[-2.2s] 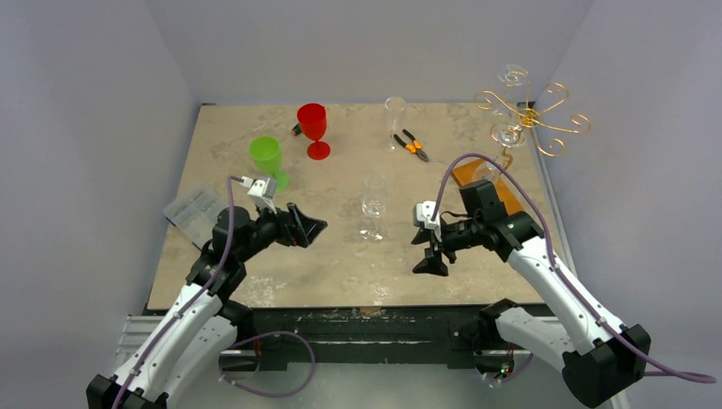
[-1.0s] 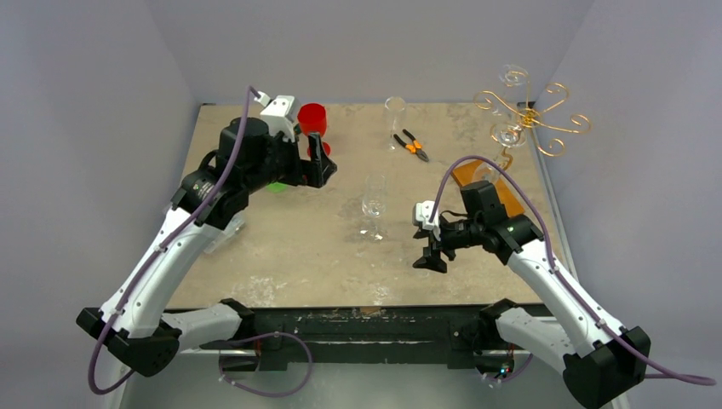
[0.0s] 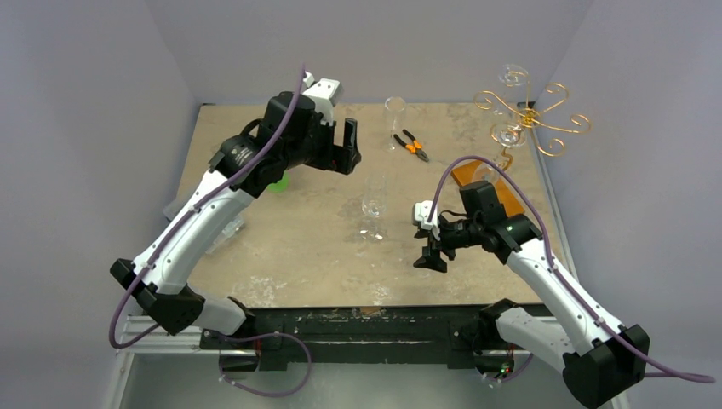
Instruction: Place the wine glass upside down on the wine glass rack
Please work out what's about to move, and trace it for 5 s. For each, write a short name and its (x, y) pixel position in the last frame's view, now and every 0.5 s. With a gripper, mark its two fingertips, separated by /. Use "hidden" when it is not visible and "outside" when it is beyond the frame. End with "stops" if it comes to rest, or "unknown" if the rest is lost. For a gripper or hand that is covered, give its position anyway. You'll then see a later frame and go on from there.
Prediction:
clear champagne flute: (373, 209) (373, 209) (373, 209) (373, 211) (361, 212) (338, 227) (336, 228) (338, 219) (336, 217) stops
robot's left gripper: (326, 148)/(358, 157) (349, 153)/(369, 160) (362, 171)/(372, 176) (367, 180)/(369, 181) (357, 184)/(357, 184) (308, 214)/(308, 214) (305, 220)/(305, 220) (305, 213)/(305, 213) (302, 211)/(302, 211) (300, 211)/(300, 211) (296, 216)/(301, 218)
robot's right gripper: (414, 264)/(414, 240) (414, 264)/(415, 240) (414, 265)/(415, 242) (414, 265)/(415, 242) (413, 265)/(414, 242) (401, 250)/(402, 230) (391, 239)/(399, 222) (377, 228)/(388, 218) (375, 221)/(389, 215) (375, 220)/(377, 219) (379, 213)/(379, 213)

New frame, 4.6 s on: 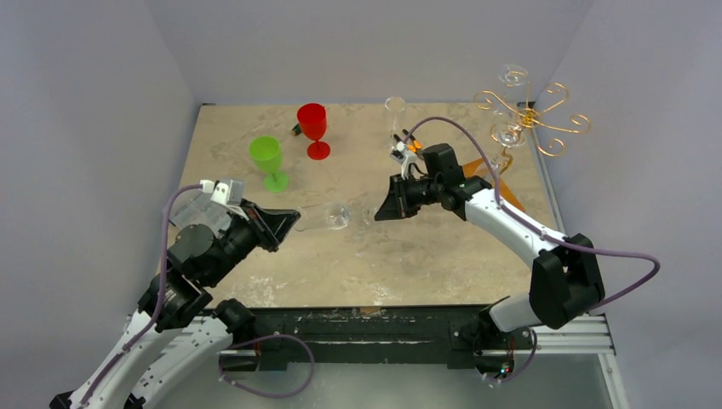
clear champagne flute: (334, 216) (334, 215) (337, 205) (358, 196) (385, 170) (412, 136) (455, 91) (479, 61) (520, 31) hidden hidden
robot's left gripper: (299, 212)/(299, 212) (293, 217)/(303, 221) (262, 226)/(281, 238) (243, 228)/(269, 239) (254, 220)/(284, 232) (259, 219)/(289, 232) (262, 221)/(291, 234) (264, 222)/(292, 236) stops
robot's right gripper: (376, 218)/(377, 218) (380, 208)/(380, 208) (392, 186)/(392, 186) (419, 161)/(419, 161) (451, 129)/(451, 129) (482, 103)/(482, 103) (525, 68)/(525, 68) (548, 43)/(548, 43) (602, 19)/(602, 19) (642, 6)/(642, 6) (625, 5)/(625, 5)

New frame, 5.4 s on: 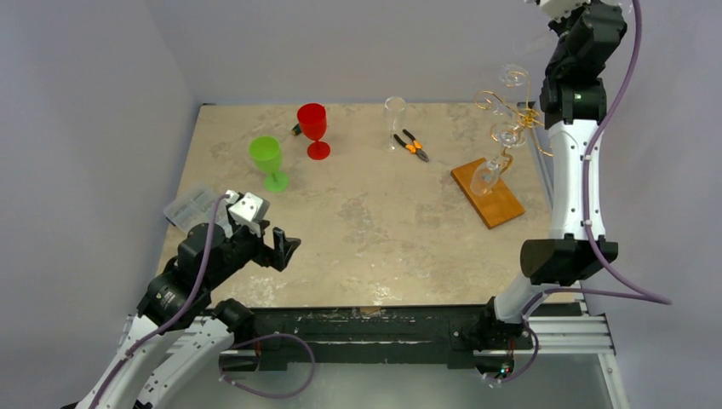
robot's right gripper: (621, 5)/(621, 5) (606, 15)/(606, 15) (585, 44)/(585, 44) (589, 48)/(589, 48) (575, 58)/(575, 58) (575, 59)/(575, 59) (569, 68)/(569, 68) (569, 72)/(569, 72) (569, 73)/(569, 73) (573, 74)/(573, 74) (585, 78)/(585, 78)

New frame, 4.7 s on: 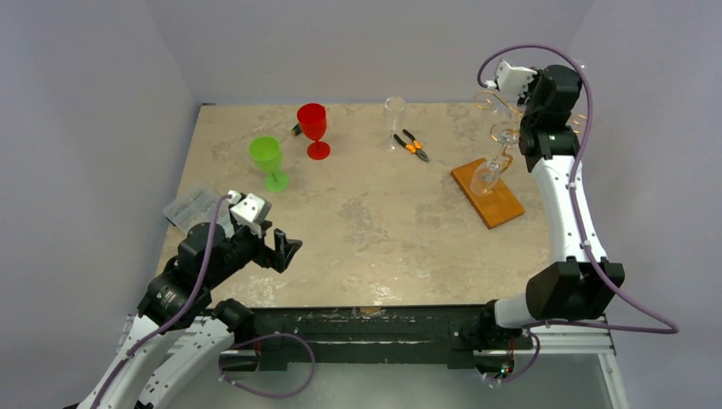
robot's right gripper: (576, 75)/(576, 75) (584, 76)/(584, 76) (583, 68)/(583, 68) (576, 67)/(576, 67) (569, 74)/(569, 74) (564, 81)/(564, 81) (561, 85)/(561, 85) (560, 86)/(560, 85) (557, 87)/(558, 85) (556, 88)/(560, 81) (558, 90)/(566, 79)

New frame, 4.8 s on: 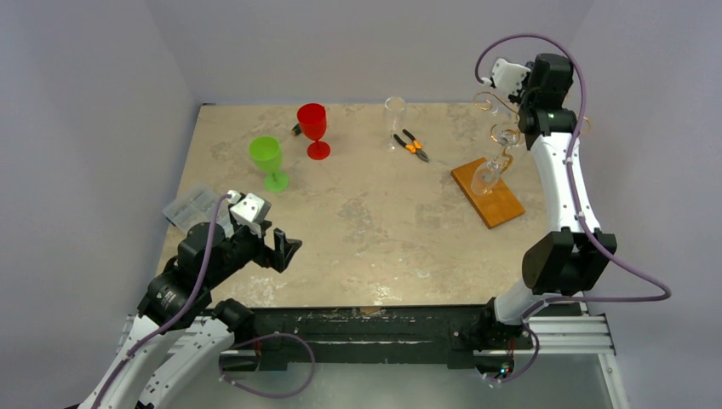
robot's left gripper: (274, 224)/(300, 240) (274, 224)/(300, 240) (274, 224)/(300, 240) (274, 224)/(300, 240) (270, 221)/(297, 235) (268, 223)/(297, 232) (270, 223)/(299, 232) (270, 197)/(302, 205) (260, 170)/(295, 176) (265, 158)/(299, 162) (259, 154)/(294, 159)
robot's right gripper: (556, 89)/(563, 78) (557, 93)/(566, 79) (560, 91)/(572, 76) (545, 97)/(567, 73) (508, 126)/(541, 97) (461, 223)/(477, 188) (445, 256)/(454, 226) (436, 263)/(443, 237) stops

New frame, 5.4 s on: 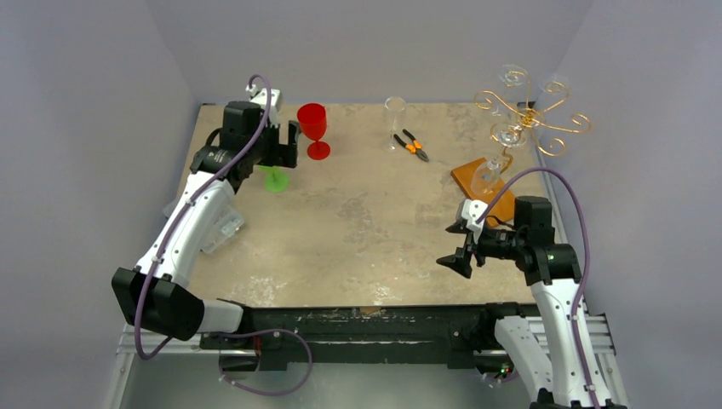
green wine glass: (269, 163) (269, 163) (269, 163) (269, 163) (269, 163) (269, 163) (282, 179) (303, 203) (341, 238) (356, 242) (364, 240)
robot's left gripper: (260, 148)/(295, 153) (258, 153)/(292, 158) (264, 153)/(297, 158) (272, 142)/(297, 146) (278, 152)/(290, 155) (280, 153)/(284, 154) (281, 158)/(281, 158) (297, 201)/(297, 201) (326, 237)/(326, 237) (339, 242)/(339, 242) (345, 240)/(345, 240)

